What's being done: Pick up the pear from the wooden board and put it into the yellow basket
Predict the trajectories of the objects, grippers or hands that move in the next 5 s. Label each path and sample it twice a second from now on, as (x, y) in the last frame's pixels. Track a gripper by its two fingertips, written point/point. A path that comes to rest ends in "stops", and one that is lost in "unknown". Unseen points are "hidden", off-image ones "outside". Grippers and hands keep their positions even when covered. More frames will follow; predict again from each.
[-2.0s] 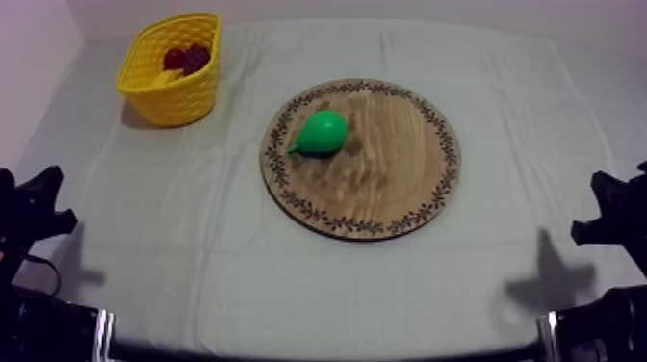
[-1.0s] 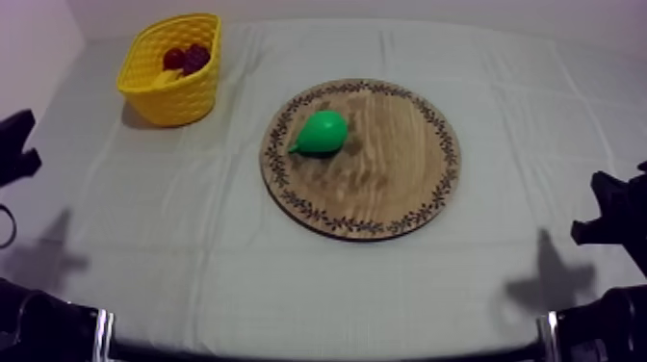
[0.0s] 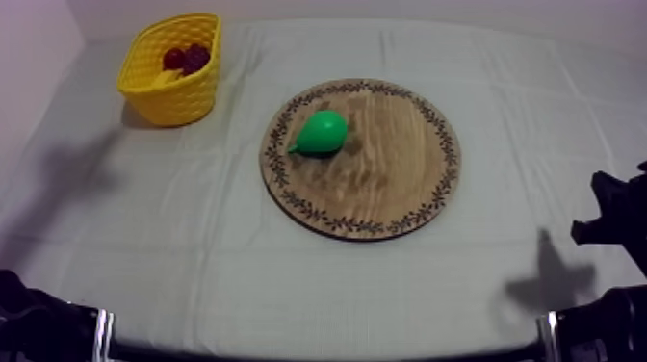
green pear: (321, 132) (321, 132) (321, 132) (321, 132) (321, 132) (321, 132) (321, 132) (321, 132) (322, 134) (321, 134) (312, 121)
robot's left gripper: outside outside outside (301, 46)/(304, 50) (270, 23)/(314, 78) (271, 50)/(310, 106) (289, 84)/(324, 133) (296, 106)/(326, 154) (301, 115)/(327, 162) (309, 117)/(331, 155) (305, 114)/(323, 146)

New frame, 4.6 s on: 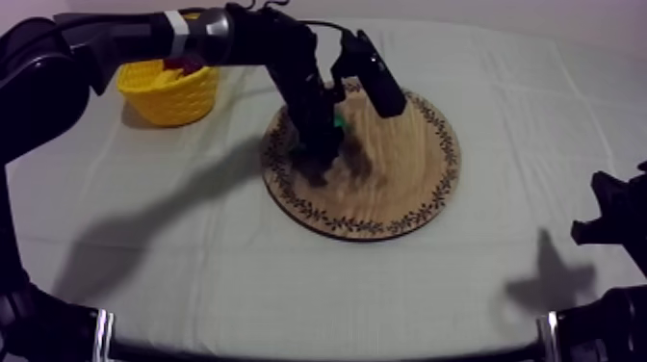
green pear: (320, 133) (309, 117) (230, 53) (151, 8) (145, 11) (172, 38) (177, 58) (178, 86) stops
robot's left gripper: (310, 118)/(329, 153) (300, 106)/(318, 138) (227, 51)/(246, 83) outside/(159, 4) outside (158, 38)/(190, 44) (164, 48)/(198, 53) (149, 33)/(198, 38) outside outside (15, 75)/(15, 75)

